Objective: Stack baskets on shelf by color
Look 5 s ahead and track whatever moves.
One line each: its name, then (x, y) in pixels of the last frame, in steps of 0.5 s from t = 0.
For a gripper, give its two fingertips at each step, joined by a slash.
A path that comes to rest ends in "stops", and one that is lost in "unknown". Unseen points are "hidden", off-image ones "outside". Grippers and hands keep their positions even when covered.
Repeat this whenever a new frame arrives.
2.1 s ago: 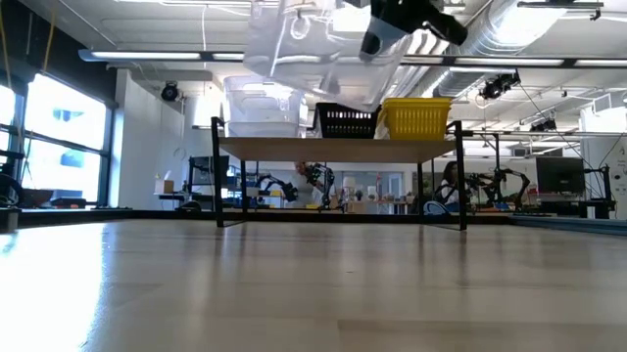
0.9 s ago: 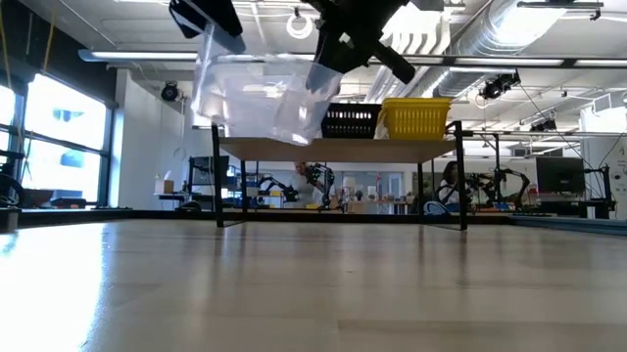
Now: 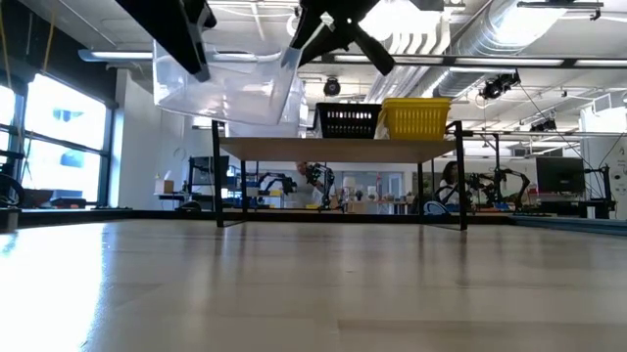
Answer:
clear plastic bin: (228, 72) (219, 47) (219, 47) (219, 51) (219, 27) (241, 9) (250, 4) (251, 17) (256, 42) (260, 61) (261, 68)
robot's left gripper: (209, 85)/(201, 81) (205, 85)/(195, 82) (201, 85)/(200, 85) (187, 81)/(187, 81) (192, 29)/(192, 29) (223, 3)/(223, 3) (249, 10)/(249, 10) (254, 29)/(254, 29) (249, 50)/(249, 50) (249, 71)/(249, 71) (250, 81)/(250, 81)
robot's right gripper: (282, 65)/(282, 65) (277, 23)/(277, 24) (281, 27)/(282, 28) outside/(294, 12) outside outside outside (324, 2)/(337, 15) (326, 18)/(338, 30) (331, 23)/(343, 34) (333, 26)/(345, 36)

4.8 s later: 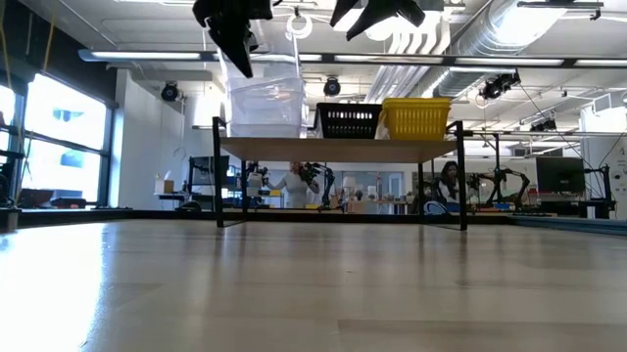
clear plastic bin: (261, 67) (263, 68) (265, 84) stops
robot's left gripper: (249, 79)/(249, 79) (251, 80)/(251, 80) (249, 84)/(248, 83) (253, 82)/(249, 80) (262, 31)/(261, 27) outside outside outside outside outside outside
robot's right gripper: (333, 25)/(345, 36) (333, 26)/(345, 36) (335, 27)/(347, 38) (335, 28)/(348, 39) (338, 28)/(349, 40) (402, 15)/(411, 31) outside outside outside outside outside

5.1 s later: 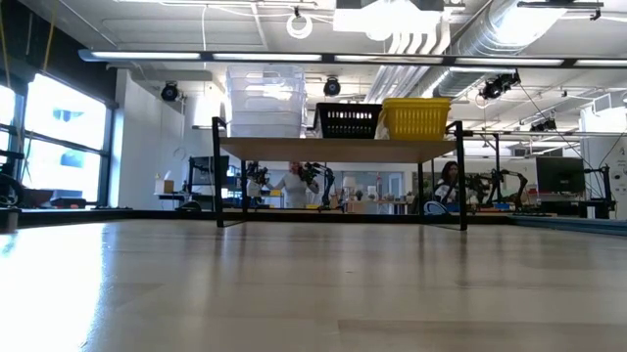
black slotted basket: hidden (617, 152) (415, 44) (368, 32) (359, 30) (357, 53) (353, 78) (352, 96) (352, 102) (346, 115) (346, 118)
robot's left gripper: outside outside outside outside outside outside outside outside outside outside (253, 7)/outside
robot's right gripper: outside outside outside outside (366, 6)/(366, 6) (370, 56)/(370, 56) (368, 81)/(368, 81) (368, 104)/(368, 104) (364, 108)/(364, 108) (362, 105)/(362, 105) (356, 70)/(356, 72)

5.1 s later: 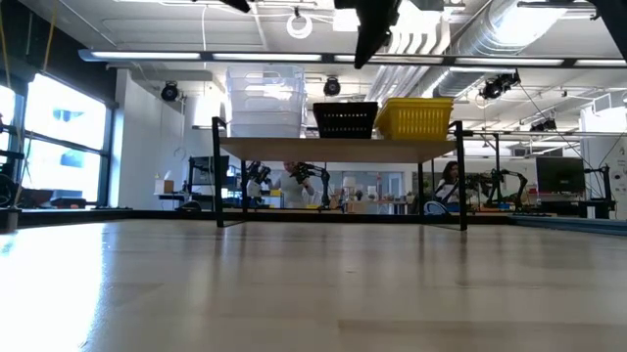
robot's left gripper: (250, 10)/(256, 1) (230, 23)/(231, 9) (185, 36)/(177, 16) (161, 71)/(147, 52) (160, 100)/(147, 84) (163, 105)/(152, 89) stops
robot's right gripper: (357, 63)/(358, 66) (344, 38)/(346, 43) (331, 38)/(334, 45) (339, 1)/(342, 10) outside outside outside (538, 13)/(526, 25) (538, 48)/(526, 59) (534, 59)/(522, 71) (534, 60)/(521, 71)

